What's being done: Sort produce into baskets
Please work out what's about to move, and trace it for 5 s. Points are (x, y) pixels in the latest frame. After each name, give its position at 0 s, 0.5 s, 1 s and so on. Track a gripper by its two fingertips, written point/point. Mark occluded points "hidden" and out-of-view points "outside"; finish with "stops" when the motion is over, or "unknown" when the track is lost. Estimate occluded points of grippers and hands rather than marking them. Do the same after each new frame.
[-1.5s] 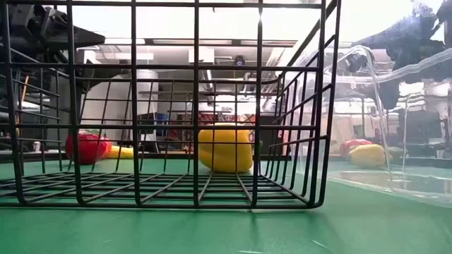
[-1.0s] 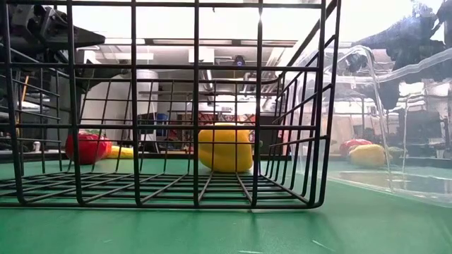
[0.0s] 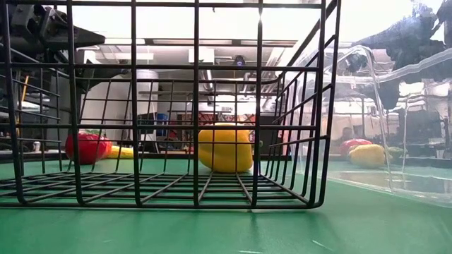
red tomato: (85, 147) (85, 147) (85, 147) (85, 147) (85, 147) (85, 147) (85, 147) (91, 141) (108, 115) (59, 106) (34, 131)
left gripper: (105, 39)/(126, 70) (108, 31)/(124, 67) (112, 22)/(122, 63) (120, 7)/(124, 51) (79, 60)/(101, 79) (61, 116)/(85, 116) (63, 137)/(95, 135) (73, 139)/(107, 141) (90, 103)/(123, 102) (38, 67)/(84, 78) (39, 11)/(78, 51)

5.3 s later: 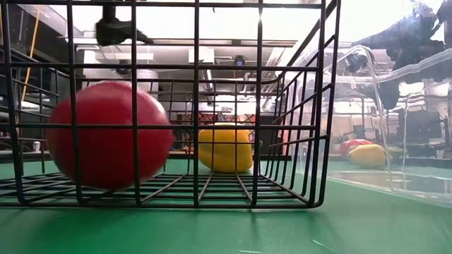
red tomato: (110, 135) (134, 139) stops
green cucumber: (391, 153) (391, 153) (390, 153) (389, 153) (388, 153) (378, 153) (368, 153) (358, 145) (348, 131) hidden hidden
left gripper: (148, 0)/(153, 42) (159, 0)/(155, 34) (156, 8)/(150, 40) (152, 17)/(145, 47) (149, 25)/(139, 53) (150, 27)/(138, 54) stops
right gripper: (352, 44)/(347, 69) (374, 67)/(364, 81) (375, 92)/(359, 101) (377, 117)/(354, 120) (378, 143)/(350, 140) (375, 147)/(350, 145) (371, 152)/(351, 150) (366, 146)/(348, 144) (358, 132)/(342, 131) (371, 26)/(353, 26) (408, 0)/(388, 0)

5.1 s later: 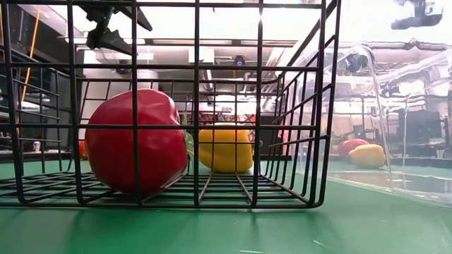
green cucumber: hidden hidden (439, 155) (433, 155) stops
orange-red pepper: (95, 148) (95, 148) (95, 148) (95, 148) (95, 148) (95, 148) (95, 148) (129, 95) (210, 11) (262, 0) (319, 3)
left gripper: (152, 30)/(137, 56) (160, 10)/(143, 40) (154, 25)/(137, 48) (128, 80)/(105, 89) (119, 131)/(91, 130) (112, 147)/(85, 144) (109, 148)/(85, 145) (143, 90)/(117, 92) (220, 0)/(201, 11) (268, 0)/(251, 2) (325, 0)/(315, 11)
right gripper: (417, 0)/(395, 0) (448, 0)/(427, 4) (390, 0)/(372, 21) (325, 0)/(320, 18) (282, 0)/(279, 12) (279, 0)/(277, 23) (277, 0)/(274, 26) (282, 0)/(280, 16) (284, 0)/(280, 13) (304, 0)/(300, 4) outside

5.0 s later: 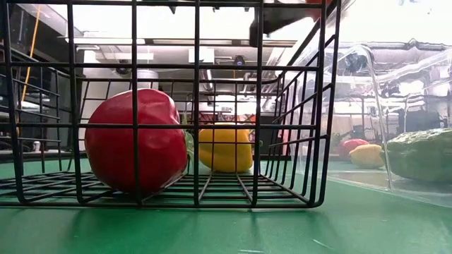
green cucumber: (429, 156) (445, 155) stops
orange-red pepper: (319, 3) (359, 147) (350, 146) (341, 145) stops
yellow lemon: (368, 156) hidden hidden (368, 156) (369, 156) (375, 156) hidden hidden (241, 12) (228, 30) (243, 137)
left gripper: (325, 0)/(315, 11) (311, 0)/(305, 29) outside outside outside outside outside outside outside outside outside
right gripper: outside outside outside (395, 123)/(362, 123) (392, 137)/(360, 135) (380, 135)/(355, 135) (328, 51)/(314, 51) (277, 0)/(277, 10) (238, 0)/(239, 26) (223, 0)/(211, 26) (215, 0)/(209, 29)

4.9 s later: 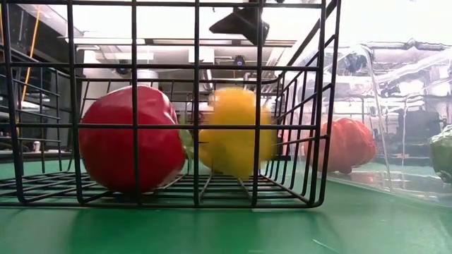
red tomato: (132, 140) (138, 142) (138, 142) (138, 142) (143, 142) (148, 143) stops
yellow lemon: (238, 133) (263, 153) (259, 161) (260, 161) (261, 160) stops
yellow corn cob: hidden hidden hidden hidden hidden hidden hidden (106, 147) (114, 151) stops
left gripper: outside (145, 61)/(124, 61) (166, 126)/(138, 126) (174, 143)/(147, 143) (175, 152)/(150, 152) (173, 152)/(150, 152) (166, 152)/(150, 152) (152, 146)/(134, 146) (168, 133)/(141, 133) (160, 137)/(132, 137) (151, 142)/(123, 142)

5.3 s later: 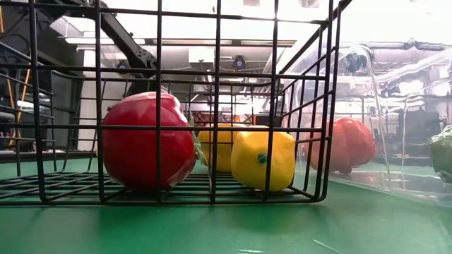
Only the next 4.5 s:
yellow corn cob: (114, 151) (114, 151) (114, 151) (143, 114) (171, 77) (194, 47) hidden hidden hidden hidden
left gripper: (148, 145)/(120, 145) (145, 151)/(122, 151) (138, 152)/(126, 152) (159, 113)/(147, 115) (180, 75)/(168, 78) (197, 44)/(185, 48) outside outside outside outside

